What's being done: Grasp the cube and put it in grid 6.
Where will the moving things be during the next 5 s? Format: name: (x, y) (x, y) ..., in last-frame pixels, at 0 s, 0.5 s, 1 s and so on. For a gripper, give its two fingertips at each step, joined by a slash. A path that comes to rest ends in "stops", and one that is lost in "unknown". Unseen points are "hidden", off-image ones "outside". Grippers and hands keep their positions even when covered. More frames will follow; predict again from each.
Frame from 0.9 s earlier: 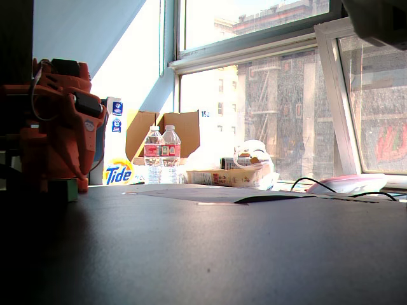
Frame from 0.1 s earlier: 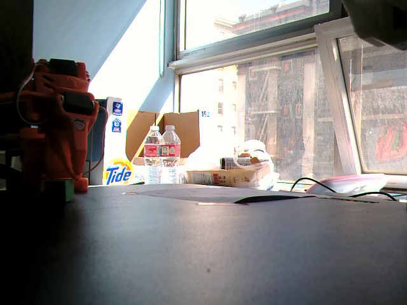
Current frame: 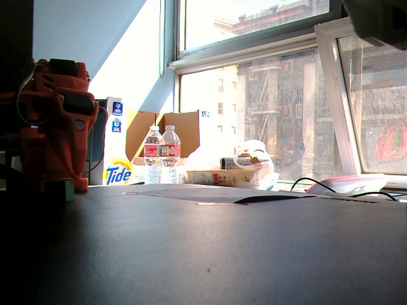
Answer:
green cube: (59, 191) (59, 191) (59, 191) (59, 191) (59, 191) (59, 191) (59, 191) (60, 191) (62, 184) (103, 178) (153, 172)
orange robot gripper: (75, 180)/(78, 177) (75, 180)/(78, 177) (79, 177)/(83, 173) (57, 143)/(59, 141) (42, 149)/(50, 146) (38, 179)/(46, 178) (44, 192)/(47, 193) (52, 197)/(53, 199) (56, 193)/(58, 194) (96, 187)/(105, 188) (144, 182)/(164, 181)

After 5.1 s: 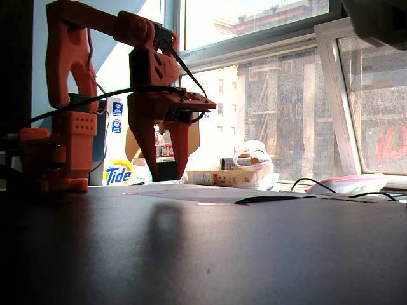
green cube: (166, 171) (197, 184) (200, 187) stops
orange robot gripper: (157, 181)/(179, 180) (190, 195)/(210, 192) (193, 189)/(225, 183) (184, 130)/(223, 113) (137, 116)/(158, 100) (97, 145)/(99, 140) (92, 165)/(94, 160) (86, 185)/(88, 180) stops

